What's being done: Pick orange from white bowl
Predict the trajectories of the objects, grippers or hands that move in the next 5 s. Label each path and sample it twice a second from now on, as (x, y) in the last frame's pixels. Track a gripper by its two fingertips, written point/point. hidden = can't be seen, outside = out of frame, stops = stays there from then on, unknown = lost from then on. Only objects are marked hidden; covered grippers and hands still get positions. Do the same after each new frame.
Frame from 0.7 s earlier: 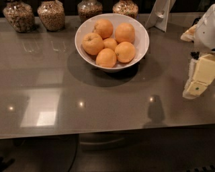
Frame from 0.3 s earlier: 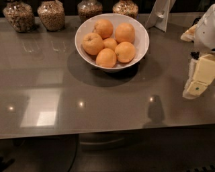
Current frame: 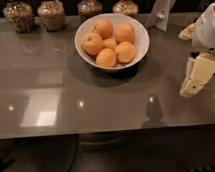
robot gripper: (182, 94)/(179, 36) (168, 89)/(165, 29) (156, 83)/(154, 24) (146, 77)/(144, 18) (138, 70)/(133, 11) (126, 60)/(120, 7) (113, 53)/(104, 10) (104, 49)/(97, 14) (98, 50)/(91, 18) (93, 52)/(87, 23) (92, 54)/(87, 26)

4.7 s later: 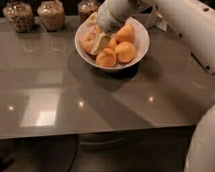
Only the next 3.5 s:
orange: (93, 44) (93, 44) (93, 44) (93, 44) (93, 43) (93, 43) (94, 42) (95, 40)
robot gripper: (92, 53)/(86, 25) (92, 55)/(87, 26) (92, 57)/(87, 28) (92, 57)/(87, 30) (92, 56)/(88, 31) (91, 54)/(88, 32) (93, 53)/(89, 30) (94, 51)/(90, 28)

